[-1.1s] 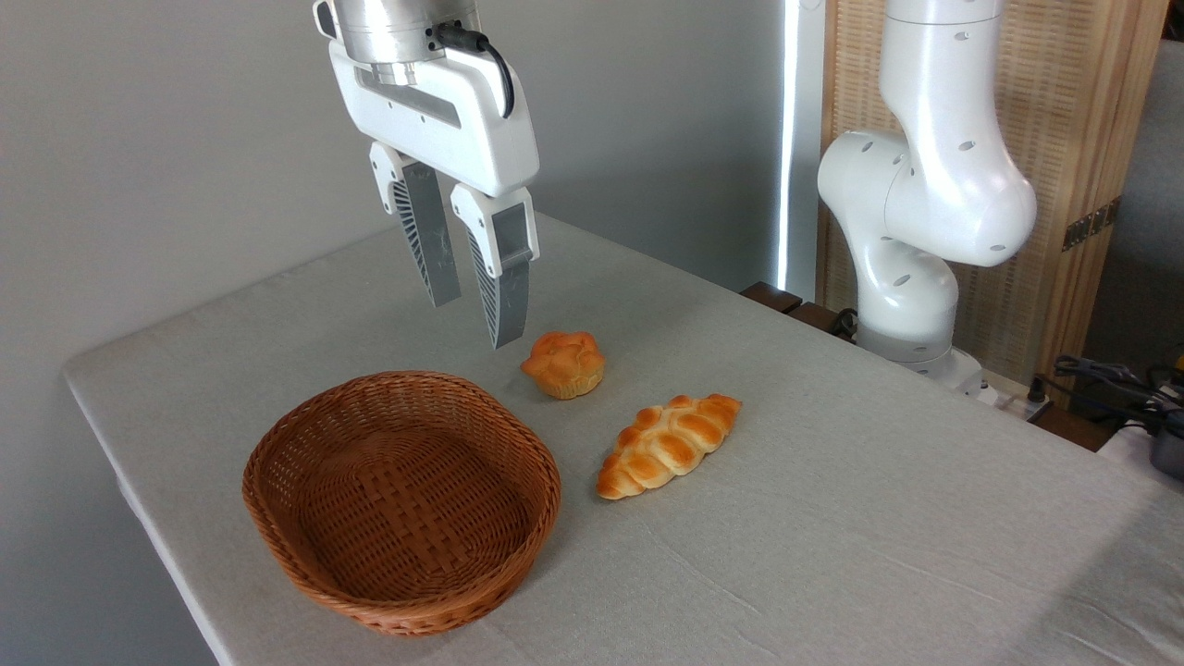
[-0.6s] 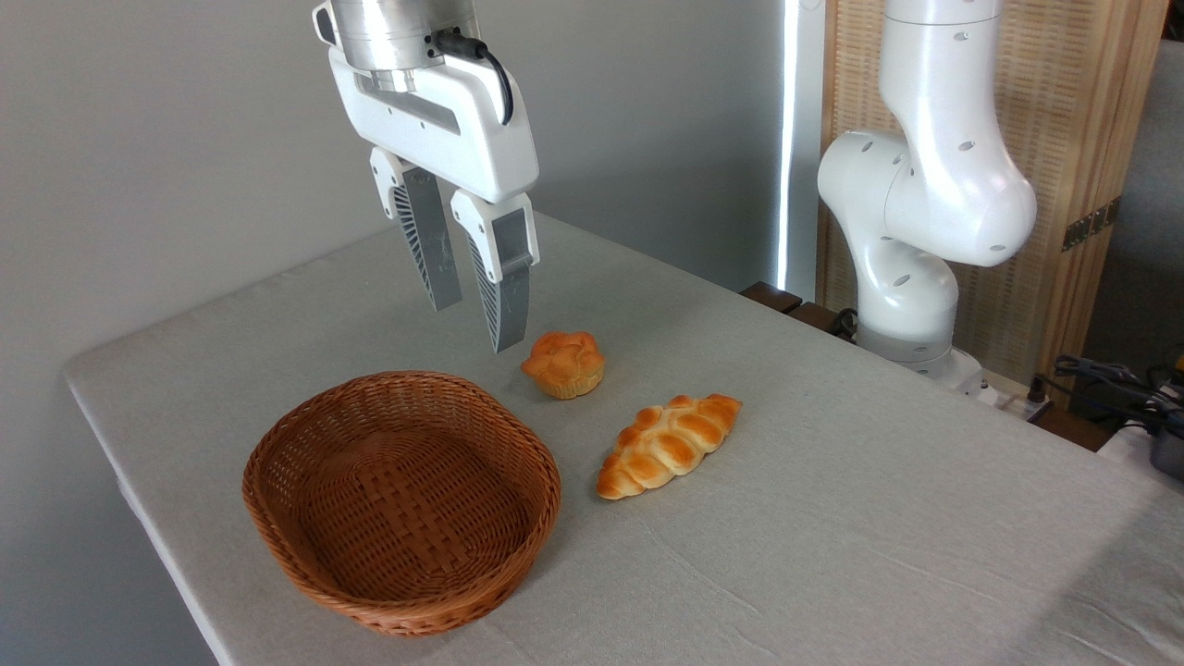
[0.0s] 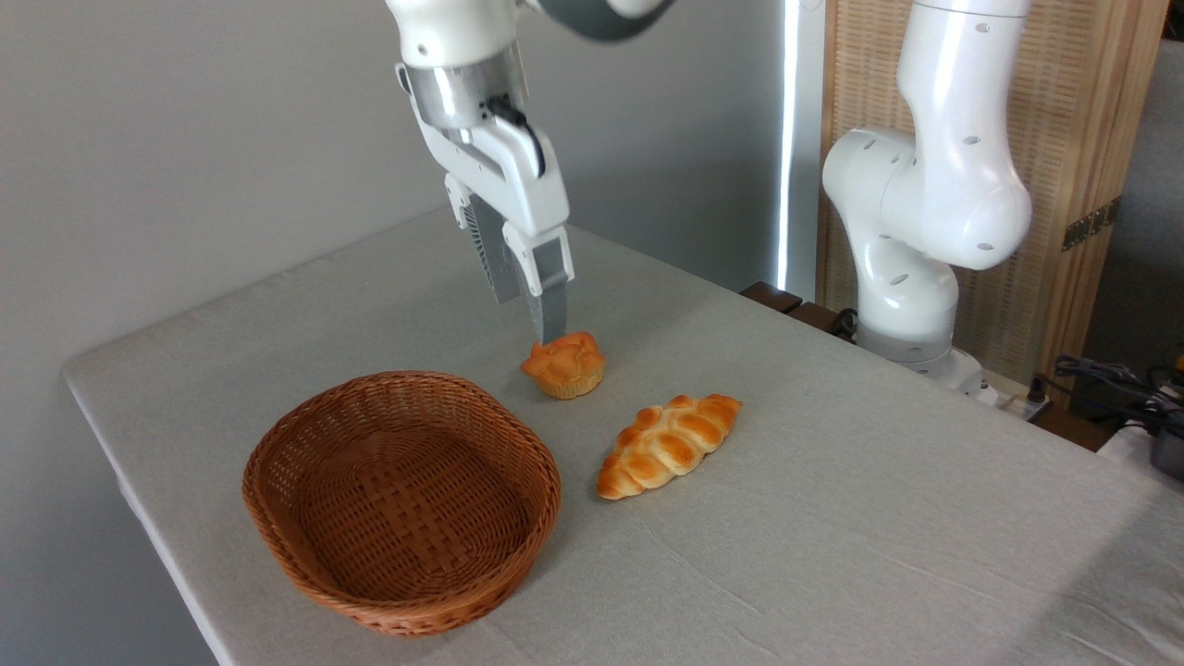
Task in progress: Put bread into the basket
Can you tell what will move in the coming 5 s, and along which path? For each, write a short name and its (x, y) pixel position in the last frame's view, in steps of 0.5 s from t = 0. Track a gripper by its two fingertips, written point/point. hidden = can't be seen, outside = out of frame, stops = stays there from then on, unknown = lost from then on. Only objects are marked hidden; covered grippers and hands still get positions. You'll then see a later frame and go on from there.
round golden muffin bread: (564, 364) (564, 364) (559, 358) (544, 342) (518, 337) (447, 374) (375, 411) (368, 445) (376, 472) stops
white robot gripper with gray fingers: (507, 298)/(553, 340) (536, 330)/(565, 365) (549, 344)/(566, 371) (538, 330)/(552, 350) (516, 326)/(526, 341) (448, 363)/(456, 380) (380, 400)/(386, 420) (355, 391)/(367, 430) (351, 371)/(372, 427) (385, 346)/(418, 398) (419, 321)/(464, 369)

